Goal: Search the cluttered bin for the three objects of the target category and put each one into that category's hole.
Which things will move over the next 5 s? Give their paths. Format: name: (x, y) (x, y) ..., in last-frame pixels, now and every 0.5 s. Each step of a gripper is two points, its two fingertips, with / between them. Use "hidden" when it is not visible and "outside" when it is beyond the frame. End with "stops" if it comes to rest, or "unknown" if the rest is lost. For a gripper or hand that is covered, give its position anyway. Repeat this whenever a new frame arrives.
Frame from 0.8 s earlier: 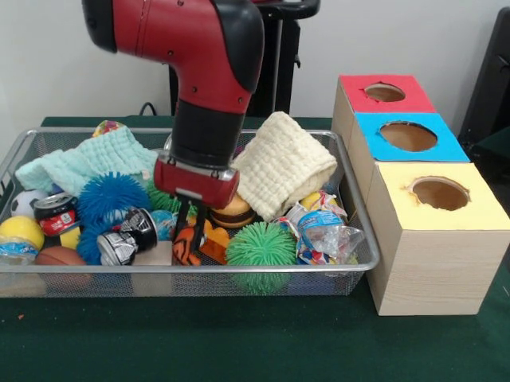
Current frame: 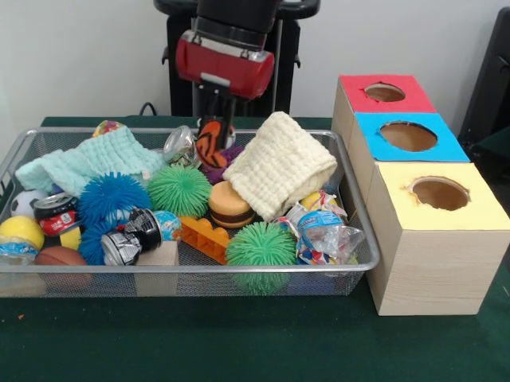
orange striped plush tiger: (213, 143) (273, 125) (324, 107) (344, 87) (359, 67) (358, 64) (364, 63) (387, 55) (397, 56) (400, 70) (395, 79)
gripper: (205, 145)/(204, 144) (264, 128)/(263, 128) (318, 109)/(317, 109) (338, 87)/(337, 87) (355, 67)/(355, 67) (350, 66)/(350, 66) (359, 66)/(358, 66) (382, 56)/(382, 55) (392, 55)/(391, 55) (396, 73)/(395, 73) (395, 85)/(389, 81)

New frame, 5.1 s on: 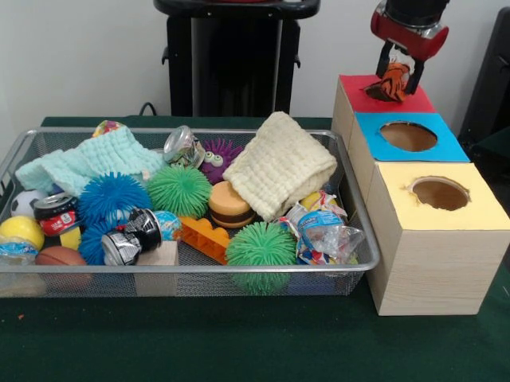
orange striped plush tiger: (394, 81) (386, 83) (383, 84) (383, 84) (383, 85) (384, 86) (385, 88) (389, 85) hidden hidden hidden
gripper: (397, 87)/(385, 80) (391, 92)/(370, 80) (382, 88)/(360, 76) (385, 73)/(369, 65) (382, 64)/(382, 64) (374, 68)/(374, 68) (361, 79)/(361, 79) (372, 76)/(372, 76) (386, 52)/(386, 52) (366, 72)/(366, 72) (346, 76)/(346, 76)

